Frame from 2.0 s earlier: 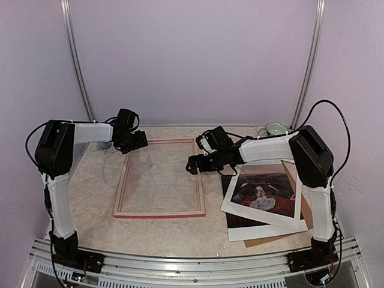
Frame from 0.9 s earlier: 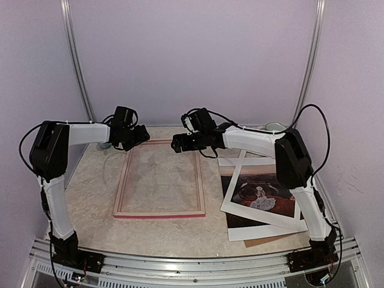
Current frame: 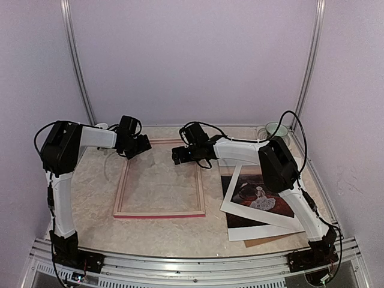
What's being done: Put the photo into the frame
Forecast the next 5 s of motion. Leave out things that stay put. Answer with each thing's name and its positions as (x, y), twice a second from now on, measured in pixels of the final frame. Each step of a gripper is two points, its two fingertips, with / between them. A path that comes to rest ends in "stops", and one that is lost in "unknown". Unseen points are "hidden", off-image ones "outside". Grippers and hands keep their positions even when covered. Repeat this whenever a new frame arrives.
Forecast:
robot's left gripper: (137, 153)/(150, 146) (137, 154)/(150, 147) (137, 152)/(150, 143) (136, 174)/(151, 167) (130, 186)/(147, 182) (126, 193)/(144, 191) (124, 196)/(142, 195) (127, 195)/(145, 193) (120, 170)/(138, 166) (143, 150)/(164, 145) (186, 159)/(207, 158)
robot's right gripper: (173, 158)/(191, 155) (171, 161)/(189, 157) (170, 163)/(188, 159) (161, 170)/(181, 162) (174, 195)/(194, 185) (175, 196)/(194, 186) (175, 197)/(194, 187) (174, 196)/(194, 186) (176, 165)/(198, 157) (226, 165)/(248, 164) (263, 163)/(283, 171)

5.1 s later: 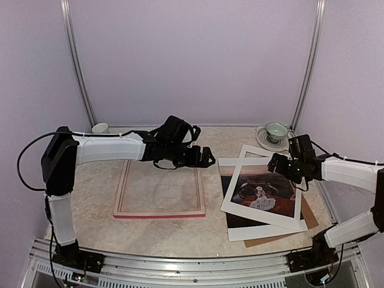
robot's left gripper: (194, 162)/(215, 162) (211, 178)/(231, 180) (211, 193)/(231, 195) (214, 201)/(233, 202) (217, 203)/(235, 204) (219, 206)/(236, 205) (220, 208)/(236, 205) (219, 205)/(233, 200) (222, 202)/(234, 196) (227, 195)/(234, 190) (223, 195)/(224, 195)
robot's right gripper: (269, 164)/(288, 173) (287, 167)/(304, 179) (289, 170)/(306, 182) (291, 173)/(308, 185) (290, 175)/(307, 187) (287, 172)/(303, 185) (284, 169)/(300, 182) (283, 169)/(299, 181) (283, 168)/(298, 180) stops

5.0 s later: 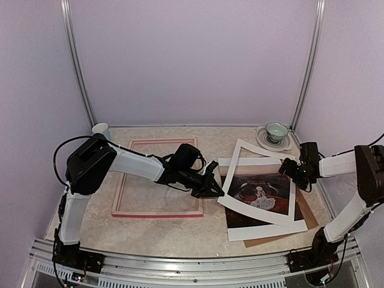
white mat board: (261, 181) (251, 178) (241, 173) (230, 174) (217, 175) (204, 176) (193, 176) (183, 174) (171, 172) (162, 171) (160, 172)
robot's left gripper: (223, 195)/(223, 195) (210, 190)/(210, 189) (199, 182)/(199, 182) (182, 179)/(182, 179) (173, 178)/(174, 178) (156, 179)/(157, 179) (145, 180)/(146, 180) (134, 184)/(135, 184) (127, 186)/(127, 185) (120, 188)/(120, 187) (118, 192)/(118, 191)
robot's right gripper: (280, 169)/(296, 181) (274, 171)/(291, 181) (274, 165)/(291, 176) (273, 161)/(290, 172) (267, 154)/(283, 166) (261, 152)/(276, 165) (257, 153)/(272, 165) (255, 153)/(271, 165) (254, 154)/(269, 166) stops

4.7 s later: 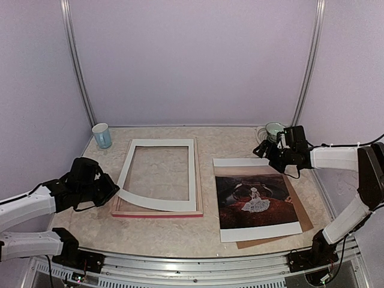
robot's left gripper: (118, 188)/(118, 188) (119, 193)/(121, 192) (123, 193)/(125, 192) (122, 192)/(126, 189) (114, 192)/(127, 184) (108, 181)/(129, 172) (129, 168)/(150, 162) (180, 162)/(199, 158) (189, 166)/(207, 162) (146, 132)/(162, 124) (139, 145)/(156, 139)
robot's right gripper: (254, 151)/(269, 163) (253, 151)/(268, 163) (252, 151)/(267, 163) (252, 151)/(267, 163) (250, 153)/(265, 164) (249, 154)/(265, 165) (252, 161)/(270, 170) (260, 168)/(279, 175) (263, 171)/(281, 179) (262, 170)/(280, 178) (262, 168)/(279, 176)

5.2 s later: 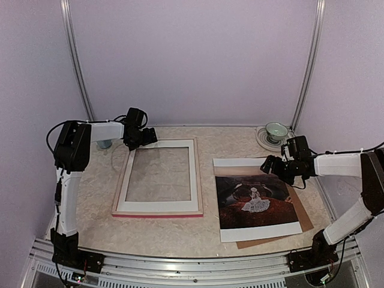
robot's left gripper: (138, 145)/(155, 139) (137, 147)/(154, 140) (141, 140)/(158, 133) (169, 141)/(186, 135) (203, 157)/(220, 151) (213, 171)/(232, 165) (211, 184)/(231, 178) (211, 187)/(231, 181) (213, 188)/(233, 182) (217, 190)/(235, 181) (219, 191)/(233, 181)

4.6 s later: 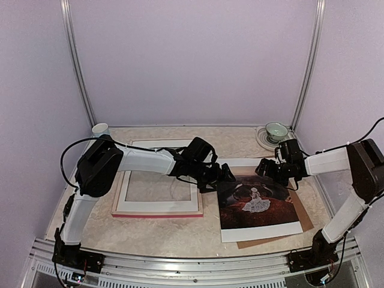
robot's left gripper: (217, 190)/(235, 181) (219, 191)/(233, 181) (224, 186)/(229, 181) (226, 184)/(227, 183) (218, 173)/(219, 172) (210, 165)/(216, 160) (214, 181)/(224, 176) (214, 187)/(224, 183) (217, 188)/(226, 182) (218, 189)/(224, 184) (222, 186)/(226, 182)

